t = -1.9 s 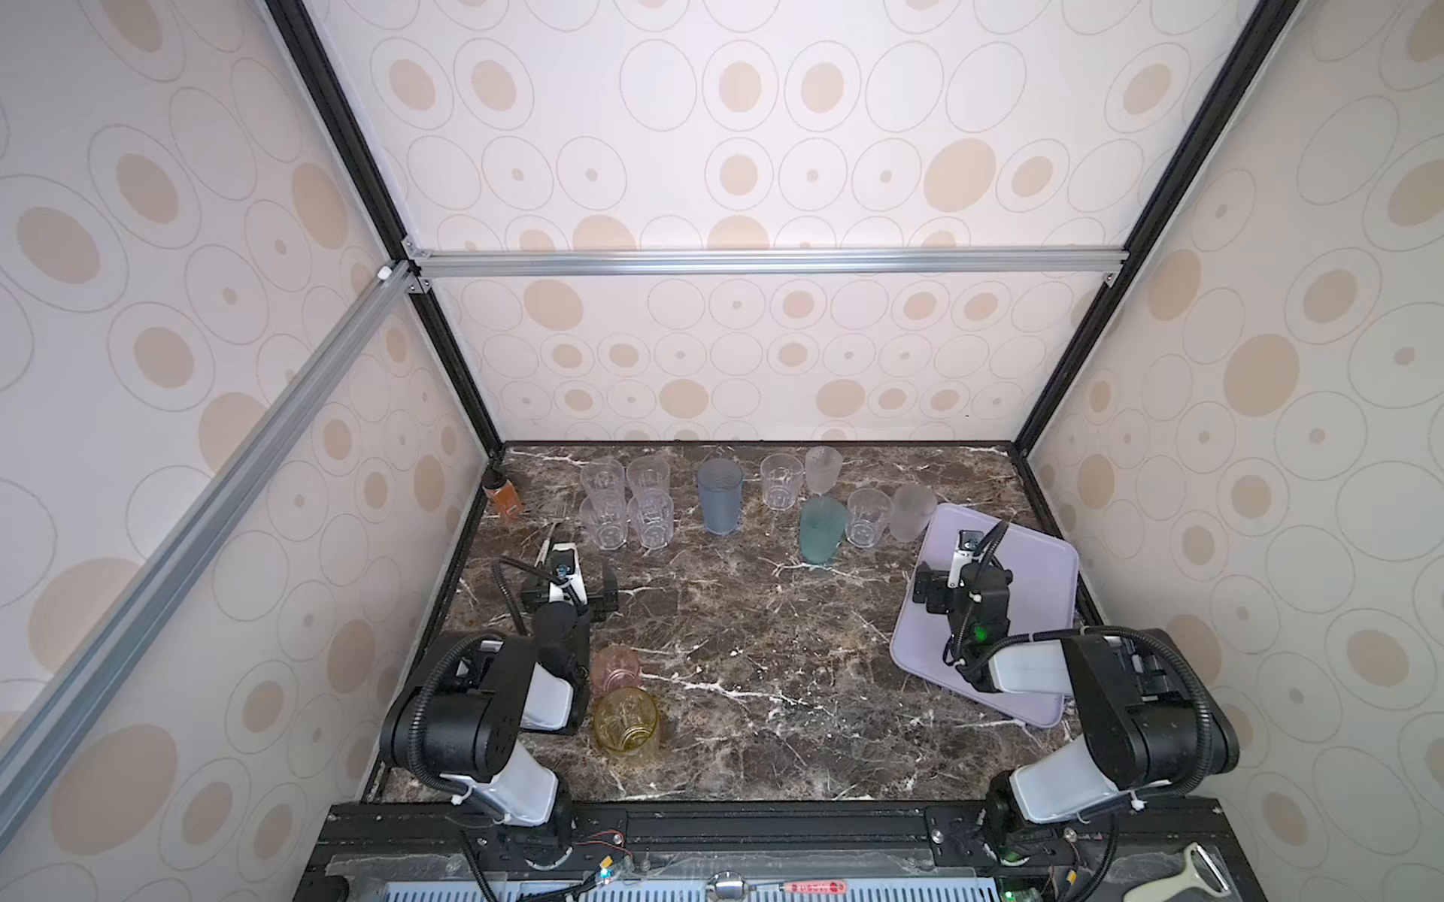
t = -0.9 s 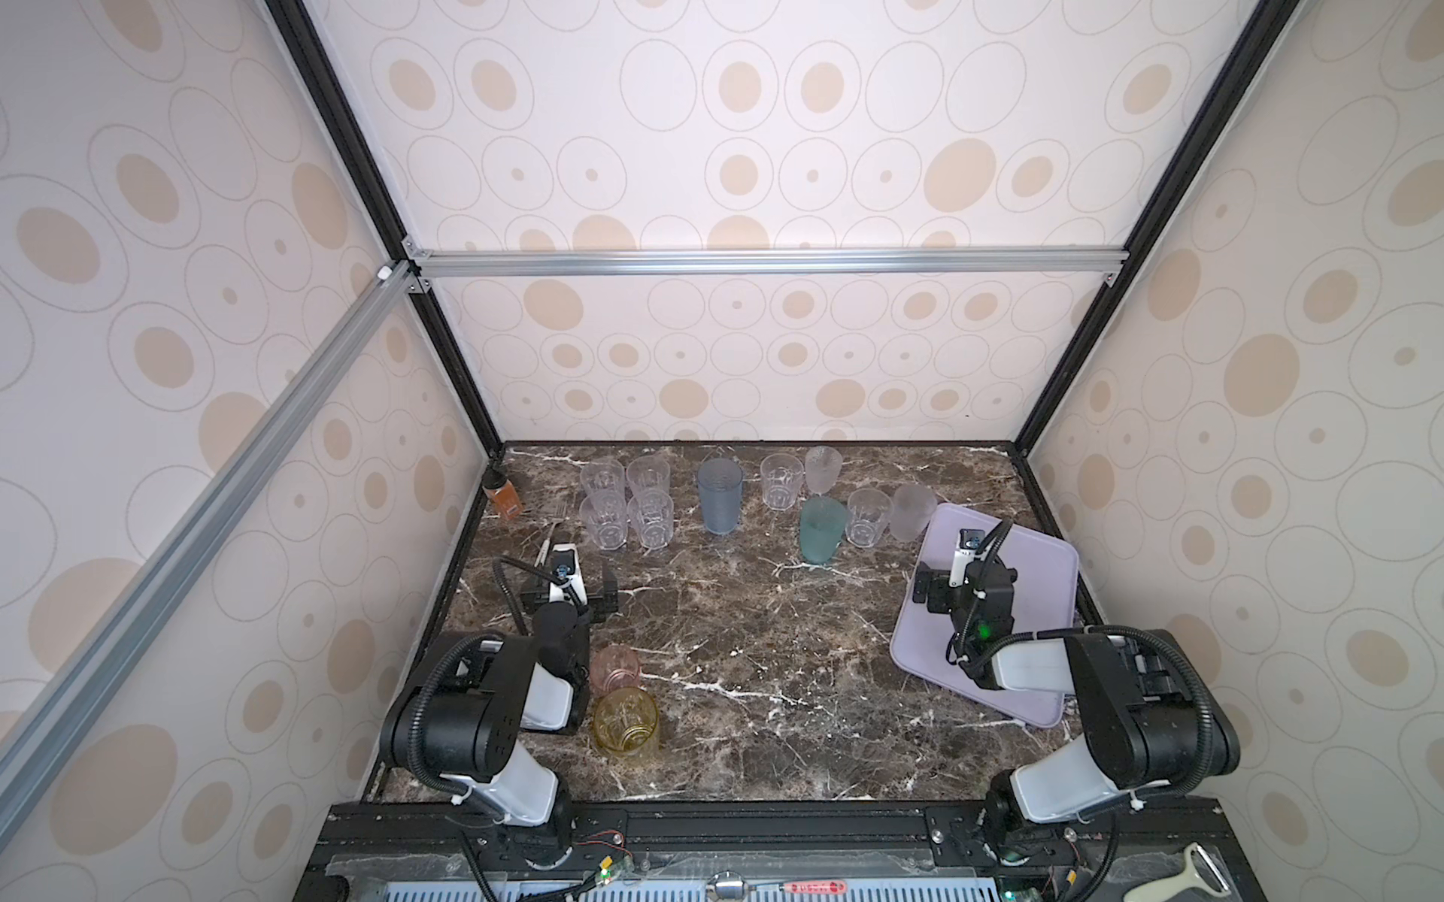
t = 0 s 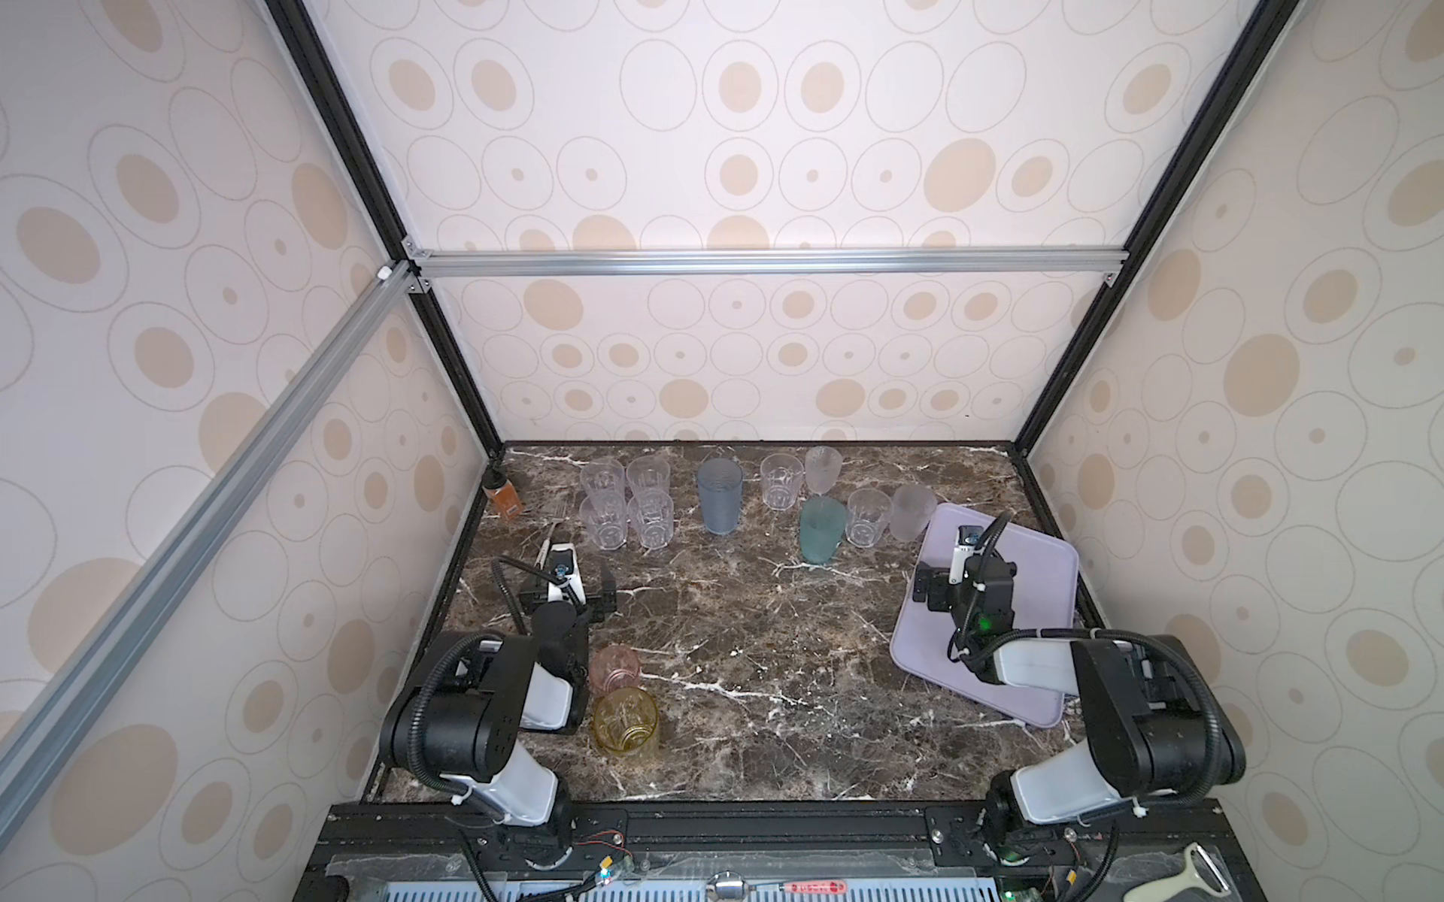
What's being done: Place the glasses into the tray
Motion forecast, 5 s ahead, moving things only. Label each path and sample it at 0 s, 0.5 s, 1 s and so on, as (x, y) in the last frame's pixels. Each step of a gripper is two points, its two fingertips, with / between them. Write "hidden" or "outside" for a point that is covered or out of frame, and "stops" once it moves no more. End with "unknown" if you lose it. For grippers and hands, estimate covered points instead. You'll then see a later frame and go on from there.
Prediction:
lavender tray: (988, 611) (988, 611) (988, 611) (988, 611) (988, 611) (988, 611) (988, 611) (988, 611) (978, 651) (917, 665) (869, 654)
robot's left gripper: (541, 566)/(599, 562) (525, 543)/(585, 529) (553, 496)/(608, 480) (713, 545)/(761, 560) (724, 557)/(771, 576) (723, 558)/(770, 578) (723, 559)/(770, 578) (722, 562)/(769, 582) (718, 563)/(765, 581) (690, 557)/(738, 569) (671, 562)/(719, 570)
robot's right gripper: (928, 560)/(984, 563) (960, 510)/(1017, 532) (920, 607)/(949, 619) (892, 666)/(910, 664) (894, 666)/(904, 665) (897, 665)/(900, 665) (887, 659)/(908, 655) (889, 659)/(893, 658) (852, 654)/(854, 654) (785, 623)/(785, 623) (744, 580)/(758, 588)

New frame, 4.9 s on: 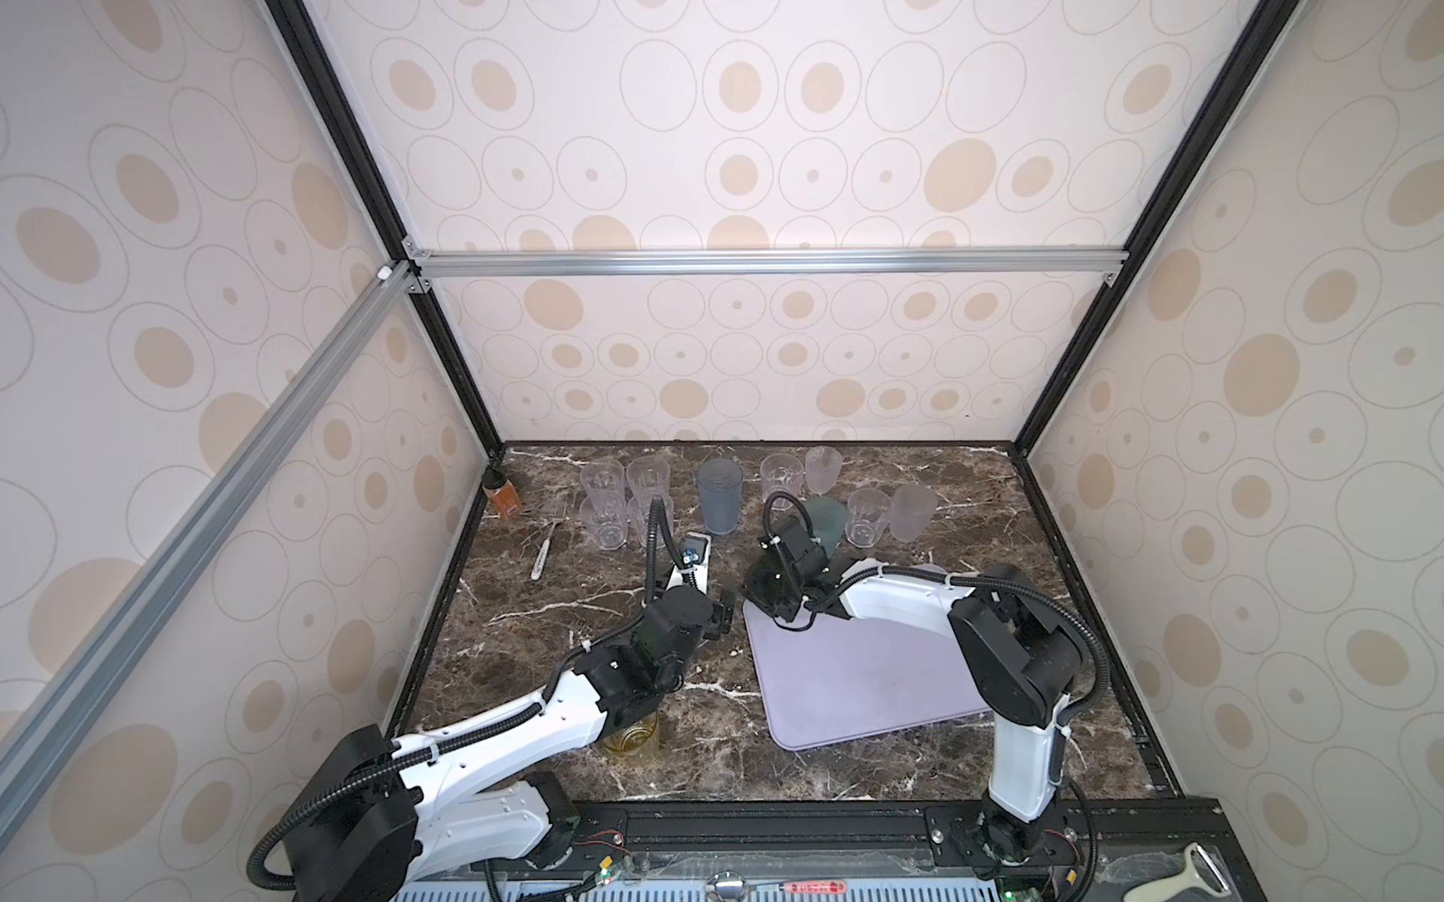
robot's left gripper: (678, 564)/(727, 575) (710, 589)/(756, 596) (730, 628)/(778, 632) (737, 627)/(779, 627) (727, 611)/(770, 612) (696, 486)/(728, 488) (674, 507)/(706, 510) (655, 501)/(682, 504) (661, 499)/(679, 504) stops
robot's right gripper: (740, 583)/(749, 591) (892, 575)/(916, 586) (958, 584)/(990, 609) (943, 600)/(968, 623) (928, 619)/(956, 643) (916, 585)/(944, 599) (837, 626)/(860, 630) (825, 618)/(847, 621) stops

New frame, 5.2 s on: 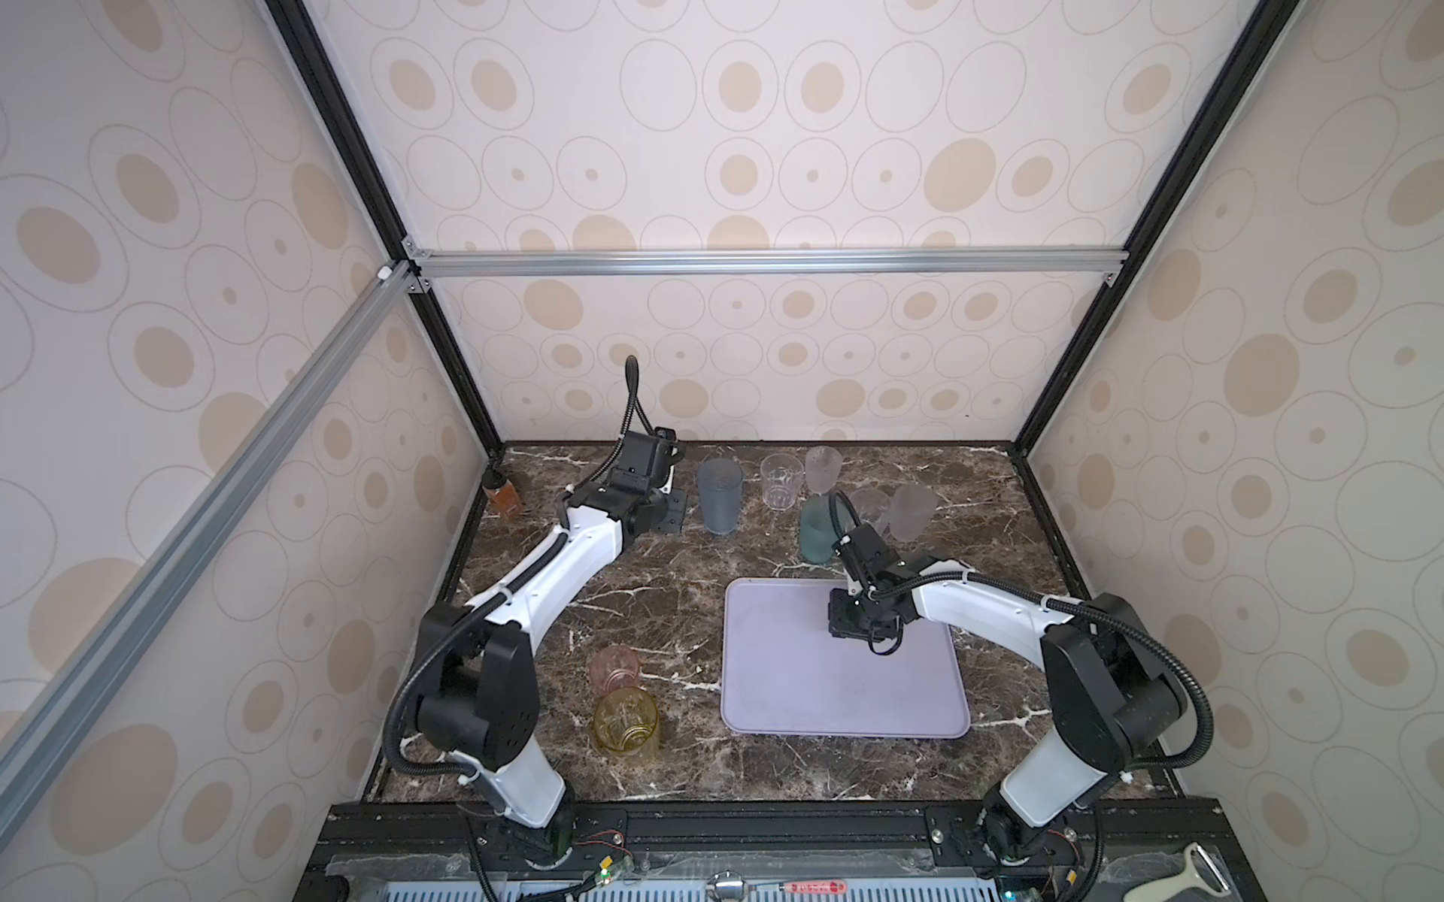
clear glass: (654, 514) (722, 582) (748, 598) (753, 596) (754, 595) stops
robot's left gripper: (665, 503)/(668, 504) (748, 602)/(751, 603) (766, 609)/(769, 611) (767, 588)/(786, 602) (675, 537)/(715, 549) (652, 543)/(693, 549) (653, 545)/(694, 550) (654, 546)/(695, 552) (605, 497)/(634, 495) (575, 510)/(595, 505) (579, 507)/(593, 503)
robot's right gripper: (829, 624)/(848, 627) (832, 614)/(848, 616) (829, 616)/(845, 619) (827, 616)/(844, 619) (782, 581)/(806, 593) (762, 580)/(777, 585) (769, 579)/(776, 580) (769, 573)/(774, 573) (755, 562)/(780, 565) (770, 570)/(794, 573) (770, 573)/(793, 576)

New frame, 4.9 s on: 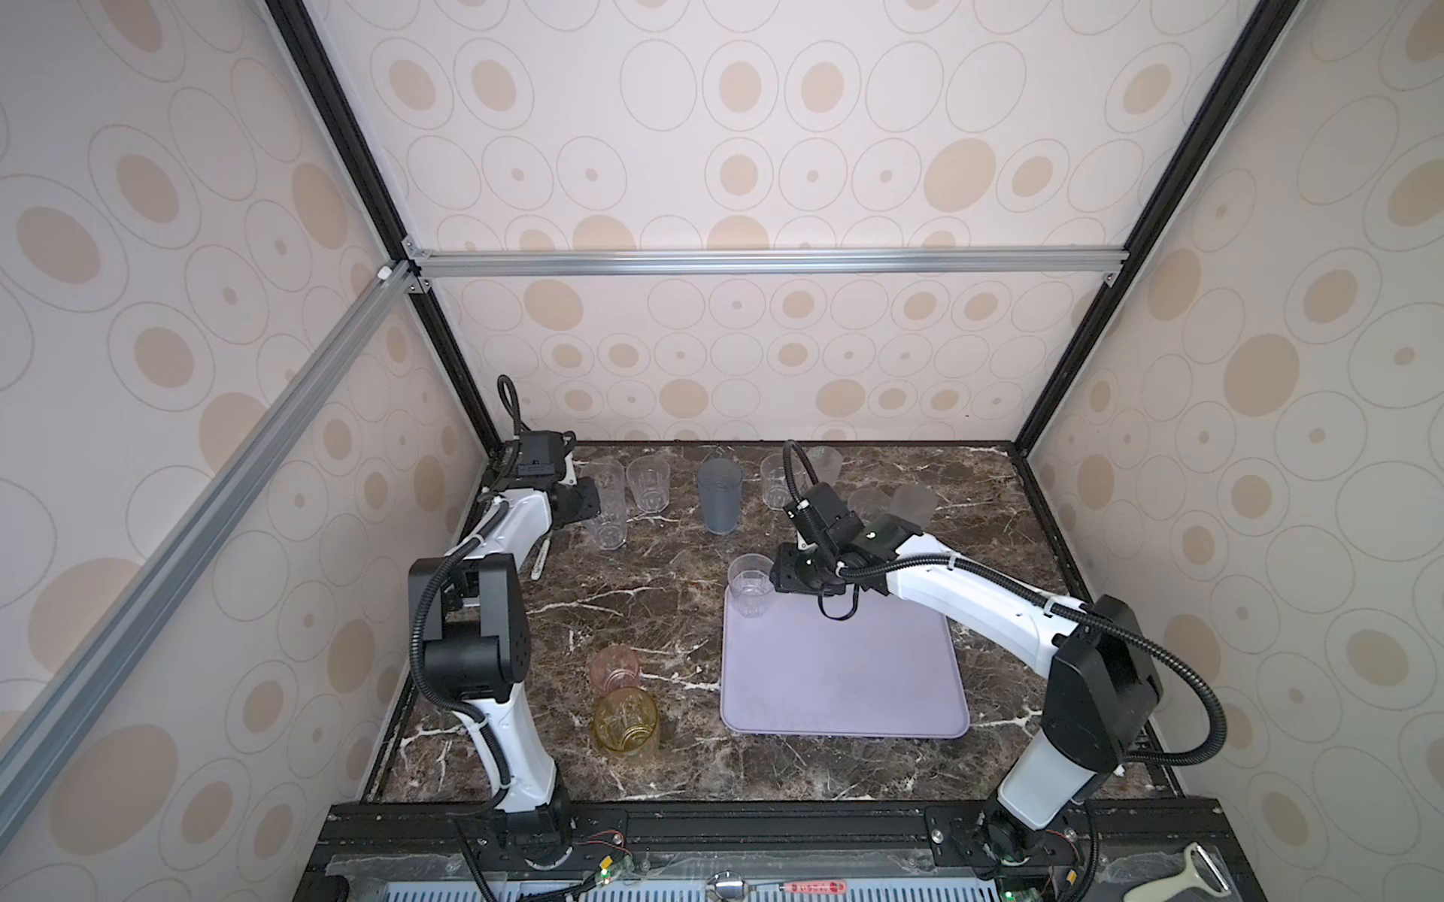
clear glass: (605, 521) (605, 513) (605, 505) (671, 513) (741, 530) (765, 541) (776, 537) (834, 539) (820, 574) (809, 597) (805, 590)
robot's left gripper: (577, 506)/(593, 502) (581, 514)/(591, 512) (580, 514)/(583, 513) (653, 499)/(656, 499) (723, 523)/(726, 523) (743, 527)/(746, 527) (761, 511)/(772, 511) (735, 512)/(760, 515) (713, 548)/(740, 553) stops
robot's right gripper: (770, 572)/(793, 575) (770, 573)/(792, 575) (766, 578)/(788, 580) (735, 549)/(765, 542) (758, 518)/(787, 511) (781, 519)/(795, 517) (808, 515)/(812, 514) (864, 535)/(866, 535) (843, 591)/(845, 591) (833, 587)/(835, 587) (828, 577)/(830, 577)

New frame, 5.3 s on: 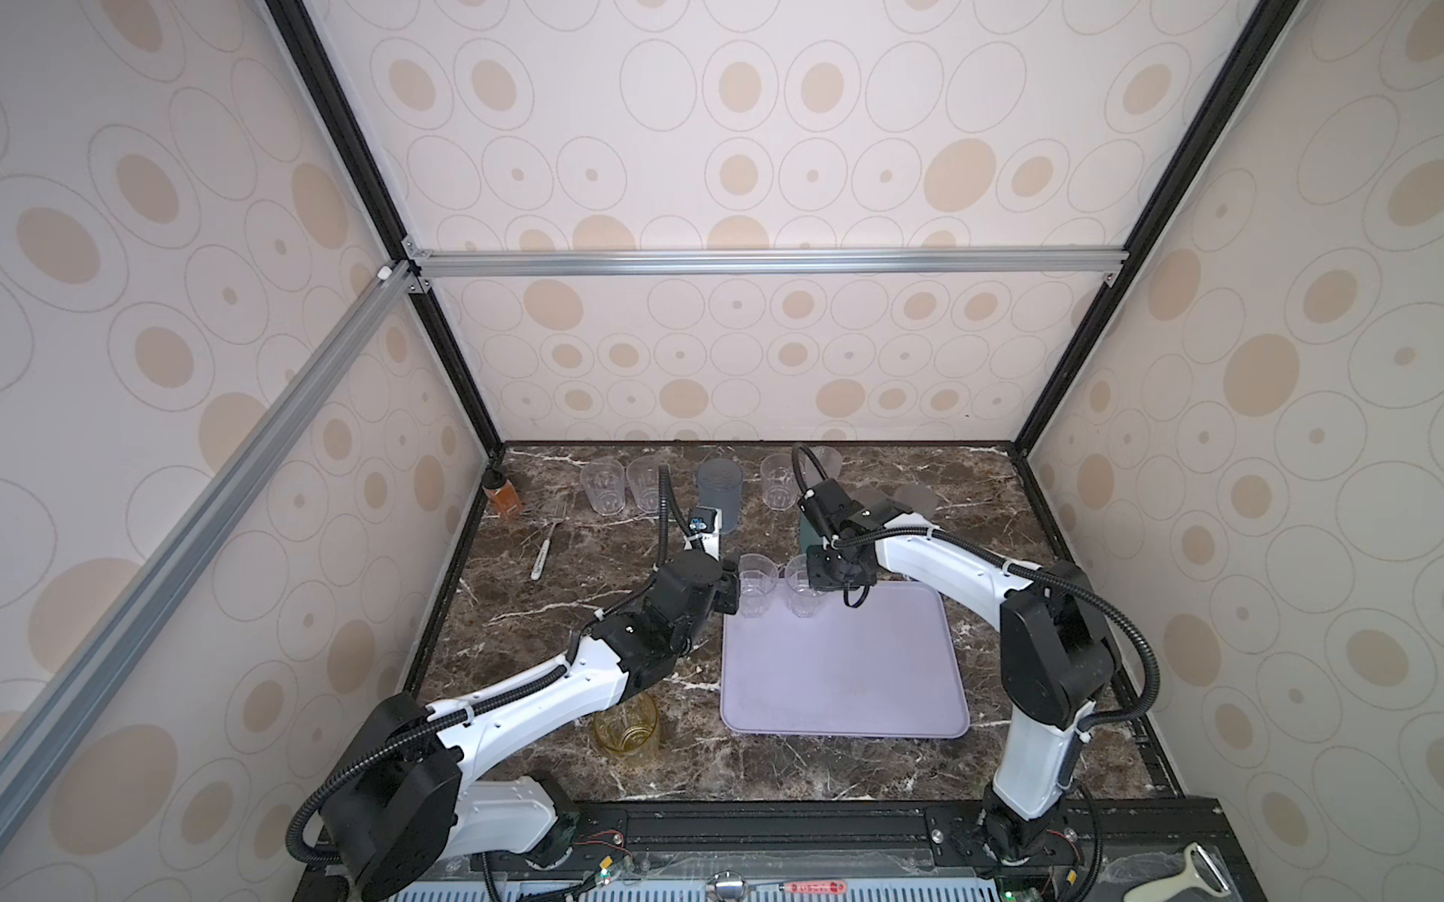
clear glass: (605, 485) (605, 485) (605, 485) (605, 485) (605, 485) (605, 485) (605, 485) (606, 486) (608, 492) (614, 500) (675, 487)
robot's left gripper: (712, 550)/(738, 555) (712, 550)/(738, 555) (712, 551)/(738, 556) (689, 545)/(727, 552) (588, 485)/(615, 481) (579, 464)/(600, 460) (573, 462)/(592, 461) (580, 470)/(595, 470) (583, 478)/(587, 478) (574, 499)/(576, 499) (644, 484)/(646, 483)
robot's right gripper: (825, 576)/(832, 576) (826, 575)/(837, 575) (834, 573)/(844, 573) (818, 559)/(836, 559) (801, 550)/(819, 552) (804, 559)/(823, 560) (804, 573)/(823, 573) (808, 565)/(827, 564) (814, 568)/(834, 567) (808, 565)/(827, 563) (792, 545)/(810, 544)

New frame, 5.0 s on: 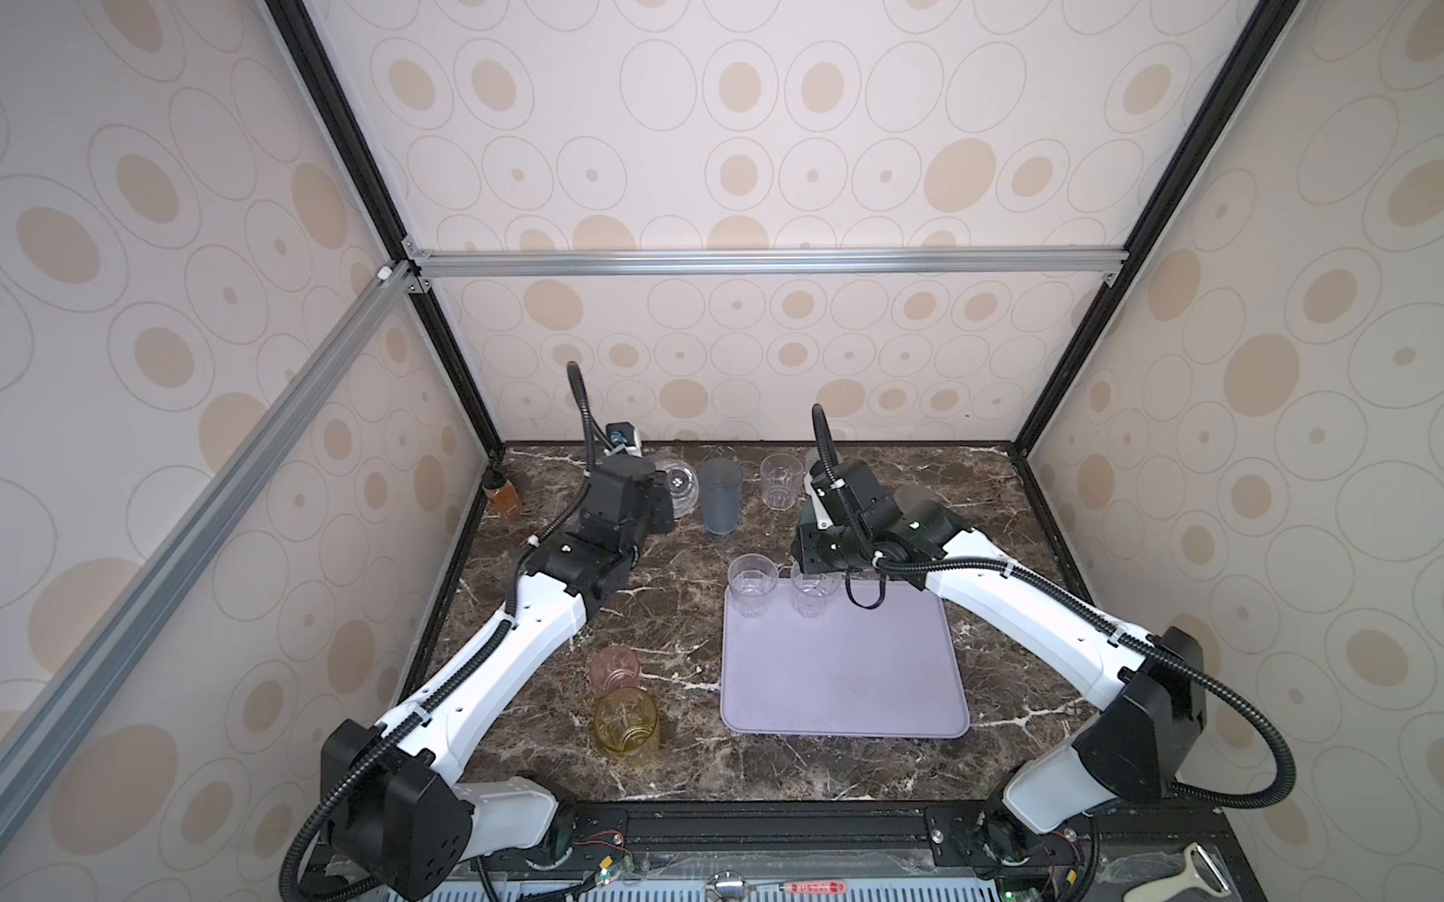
clear glass: (675, 487) (778, 537) (803, 539) (829, 543) (878, 534) (883, 556) (877, 585) stops
robot's left gripper: (644, 483)/(646, 483) (749, 527)/(751, 527) (780, 530)/(782, 530) (804, 532)/(813, 533) (802, 512)/(832, 517) (763, 533)/(796, 545) (764, 526)/(796, 537) (765, 530)/(797, 541) (762, 529)/(795, 540) (753, 515)/(788, 525) (633, 468)/(661, 467)
robot's right gripper: (792, 545)/(810, 544) (812, 527)/(834, 526) (814, 533)/(831, 531) (849, 528)/(853, 527) (902, 524)/(903, 524) (919, 579)/(921, 580) (901, 585)/(902, 585) (899, 582)/(900, 582) (887, 580)/(899, 580) (883, 553)/(904, 555) (879, 540)/(899, 544)

